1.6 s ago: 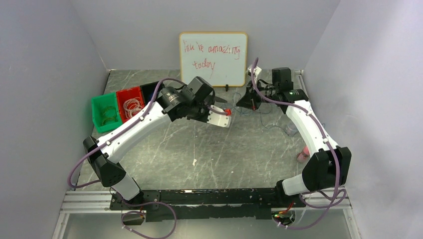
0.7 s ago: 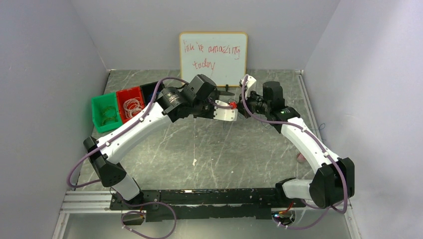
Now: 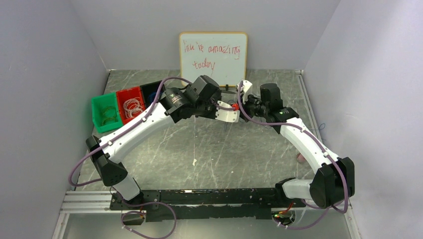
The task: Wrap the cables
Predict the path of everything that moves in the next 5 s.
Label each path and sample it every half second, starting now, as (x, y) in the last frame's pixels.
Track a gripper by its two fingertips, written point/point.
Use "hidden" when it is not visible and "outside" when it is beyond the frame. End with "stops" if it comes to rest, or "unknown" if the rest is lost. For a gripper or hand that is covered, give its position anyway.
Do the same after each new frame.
dark gray spool: (213, 99) (212, 100) (212, 100) (215, 96) (218, 96) stops
robot's right gripper: (233, 112)/(233, 112) (233, 112)/(233, 112) (235, 109)/(235, 109) (239, 105)/(239, 105) (243, 101)/(243, 101) (241, 105)/(241, 105) (241, 108)/(241, 108) (241, 110)/(241, 110) (242, 111)/(242, 111) (244, 113)/(244, 113) (246, 117)/(246, 117)

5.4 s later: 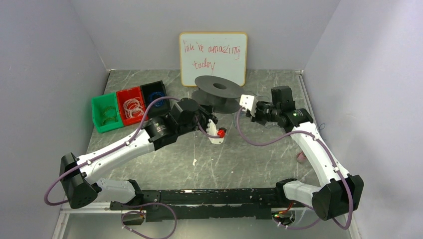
robot's right gripper: (246, 115)/(246, 115) (241, 119)/(241, 119) (240, 119)/(240, 119) (246, 113)/(246, 113) (249, 107)/(249, 107) (247, 105)/(247, 105) (244, 109)/(244, 109) (245, 113)/(245, 113) (245, 118)/(245, 118) (246, 107)/(246, 107) (250, 101)/(250, 101)

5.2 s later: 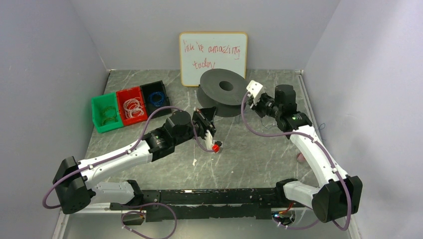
dark gray spool: (223, 92) (222, 92) (221, 96) (219, 101) (219, 105) (219, 102) (217, 95) (215, 103) (216, 105) stops
robot's left gripper: (215, 108)/(215, 108) (214, 108)/(214, 108) (213, 111)/(213, 111) (212, 113)/(212, 113) (212, 117)/(212, 117) (212, 116)/(212, 116) (212, 104)/(212, 104) (208, 116)/(208, 116) (209, 117)/(209, 117) (210, 115)/(210, 115) (209, 121)/(209, 121)
robot's right gripper: (249, 103)/(249, 103) (247, 107)/(247, 107) (248, 111)/(248, 111) (245, 120)/(245, 120) (245, 124)/(245, 124) (241, 126)/(241, 126) (244, 129)/(244, 129) (248, 113)/(248, 113) (244, 110)/(244, 110) (241, 118)/(241, 118) (244, 111)/(244, 111)

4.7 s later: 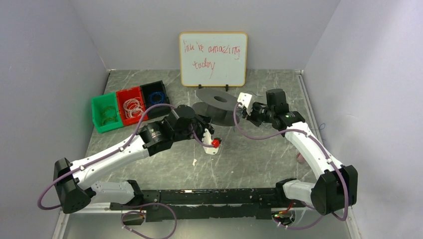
dark gray spool: (217, 107) (216, 106) (216, 103) (219, 96) (220, 92) (221, 92) (221, 92) (221, 92) (220, 92) (220, 95) (219, 99)
robot's left gripper: (210, 119)/(210, 119) (209, 120)/(209, 120) (210, 116)/(210, 116) (211, 114)/(211, 114) (212, 109)/(212, 109) (214, 109)/(214, 109) (213, 109)/(213, 109) (214, 107)/(214, 107) (213, 109)/(213, 109) (212, 110)/(212, 110) (211, 114)/(211, 114)
robot's right gripper: (243, 116)/(243, 116) (242, 112)/(242, 112) (237, 115)/(237, 115) (240, 115)/(240, 115) (243, 113)/(243, 113) (243, 111)/(243, 111) (247, 102)/(247, 102) (246, 107)/(246, 107) (243, 110)/(243, 110) (239, 114)/(239, 114) (240, 117)/(240, 117)

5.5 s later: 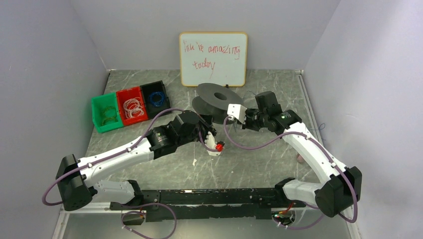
robot's right gripper: (242, 123)/(242, 123) (244, 127)/(244, 127) (243, 130)/(243, 130) (244, 132)/(244, 132) (244, 131)/(243, 126) (239, 123)/(240, 119) (240, 116)/(242, 111) (238, 116)/(240, 112) (237, 116)/(239, 112) (235, 117)/(237, 113) (234, 116)/(235, 113)

